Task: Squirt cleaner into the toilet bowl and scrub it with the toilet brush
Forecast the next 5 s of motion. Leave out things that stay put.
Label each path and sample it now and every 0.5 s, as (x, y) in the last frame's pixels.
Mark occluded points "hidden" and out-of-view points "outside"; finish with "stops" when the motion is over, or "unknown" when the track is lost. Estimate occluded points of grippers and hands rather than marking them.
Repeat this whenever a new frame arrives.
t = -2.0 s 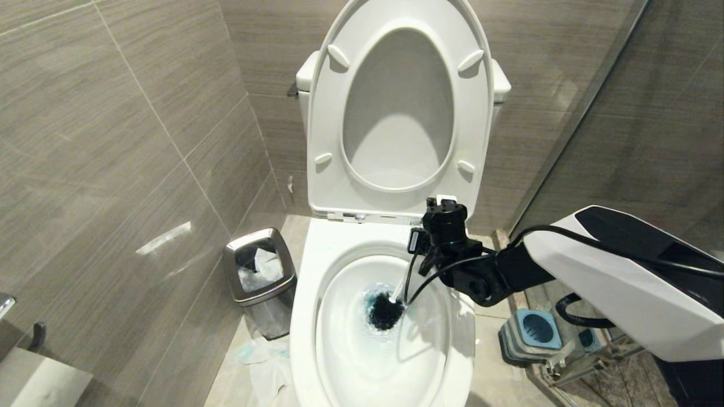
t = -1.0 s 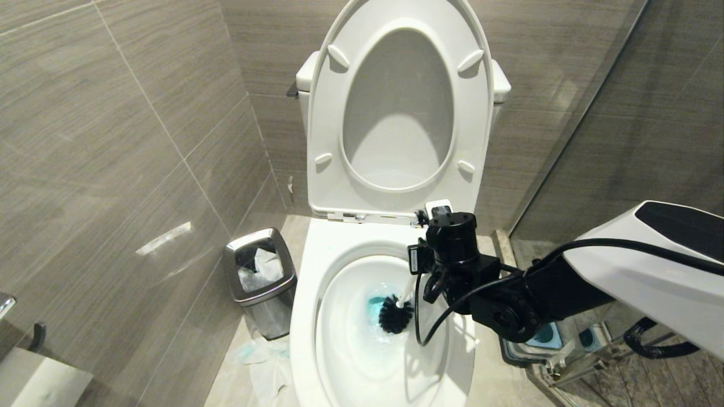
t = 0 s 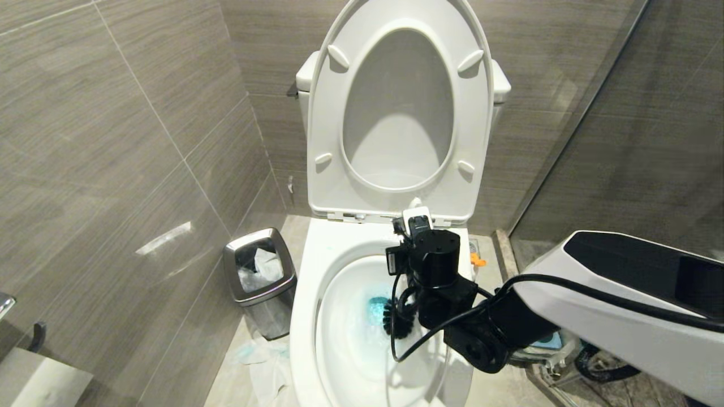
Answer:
toilet brush with black bristles and white handle: (406, 275) (390, 285) (396, 263) (394, 243) (390, 232) (383, 236) (371, 237) (357, 252) (345, 277) (364, 297) (407, 310)
robot's right gripper: (403, 243) (385, 265) (391, 233) (392, 190) (379, 202) (373, 206) (362, 206) (336, 215) (322, 246) (348, 260) (393, 287)

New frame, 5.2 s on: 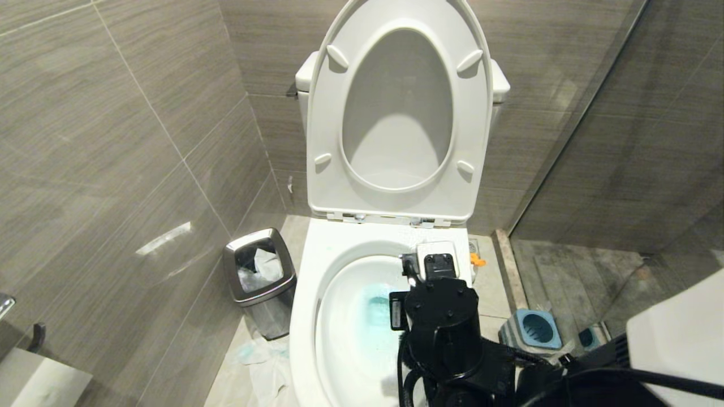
toilet brush with black bristles and white handle: (427, 314) (427, 288) (422, 265) (402, 252) (384, 243) (364, 248) (346, 268) (341, 306) (351, 331) (370, 344) (394, 350)
robot's right gripper: (413, 282) (438, 253) (416, 228) (396, 221) (379, 214) (351, 218) (325, 238) (318, 278) (327, 297) (353, 332) (384, 348)

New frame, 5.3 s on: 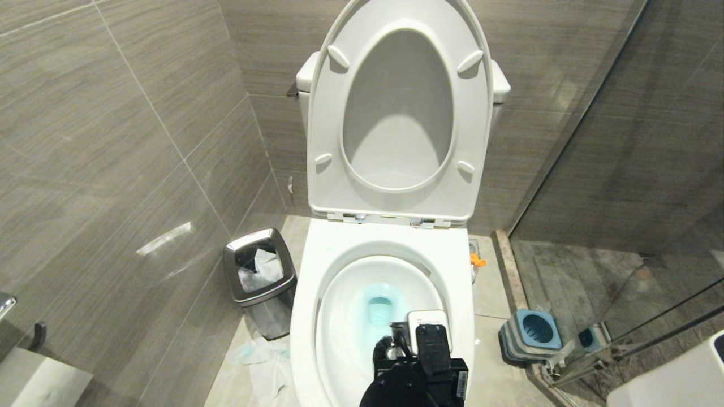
toilet brush with black bristles and white handle: (407, 353) (423, 332) (424, 308) (403, 279) (396, 277) (389, 274) (386, 290) (385, 301) (398, 277) (397, 278) (388, 287)
robot's right gripper: (400, 346) (427, 325) (423, 296) (398, 254) (381, 229) (380, 239) (381, 276) (383, 289) (394, 248) (394, 247) (385, 266)

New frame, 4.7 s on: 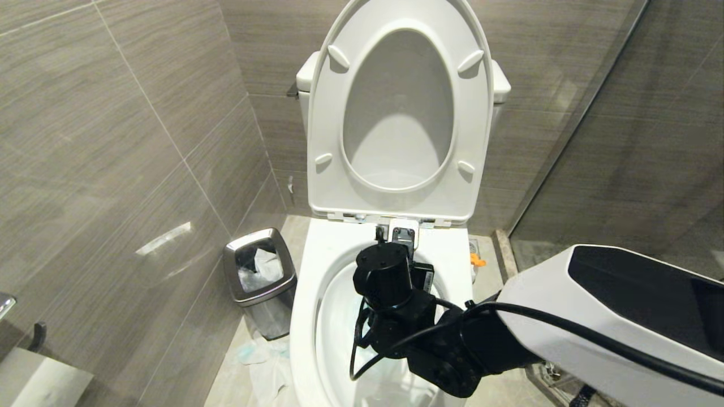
toilet brush with black bristles and white handle: (393, 283) (385, 291) (384, 292) (400, 281) (408, 271) (412, 263) (420, 269) (417, 294) (413, 311) (395, 306) (373, 295)
robot's right gripper: (390, 256) (382, 272) (383, 276) (399, 250) (403, 237) (407, 227) (421, 242) (409, 262) (403, 285) (371, 270) (344, 268)

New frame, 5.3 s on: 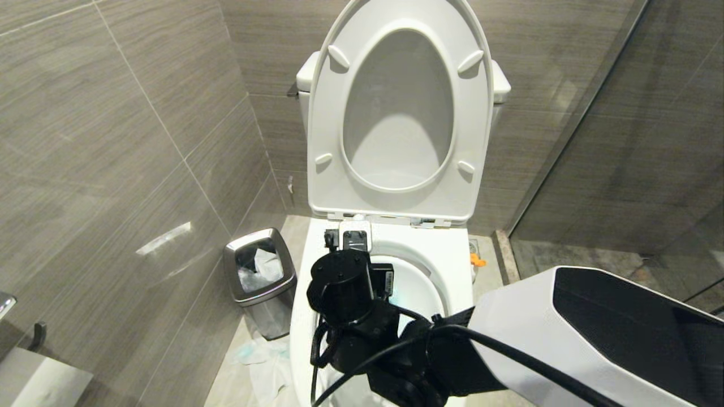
toilet brush with black bristles and white handle: (359, 287) (384, 281) (409, 276) (409, 299) (386, 320) (358, 308) (362, 275) (377, 266) (382, 283) (386, 303) (390, 317)
robot's right gripper: (347, 258) (380, 240) (410, 249) (406, 273) (379, 294) (345, 282) (359, 250) (380, 243) (383, 263) (391, 306) (385, 297)

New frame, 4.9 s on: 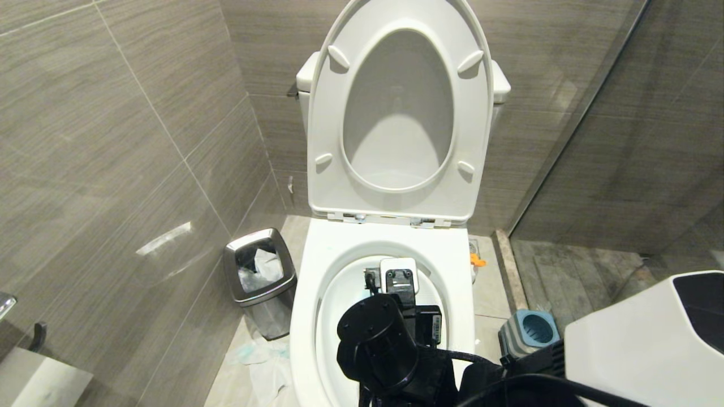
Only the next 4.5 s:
toilet brush with black bristles and white handle: (390, 321) (387, 291) (384, 274) (396, 267) (413, 271) (422, 289) (423, 309) (403, 311) (373, 301) (361, 285)
robot's right gripper: (386, 299) (377, 264) (377, 251) (396, 246) (416, 252) (424, 262) (418, 287) (385, 281) (352, 271) (344, 257)

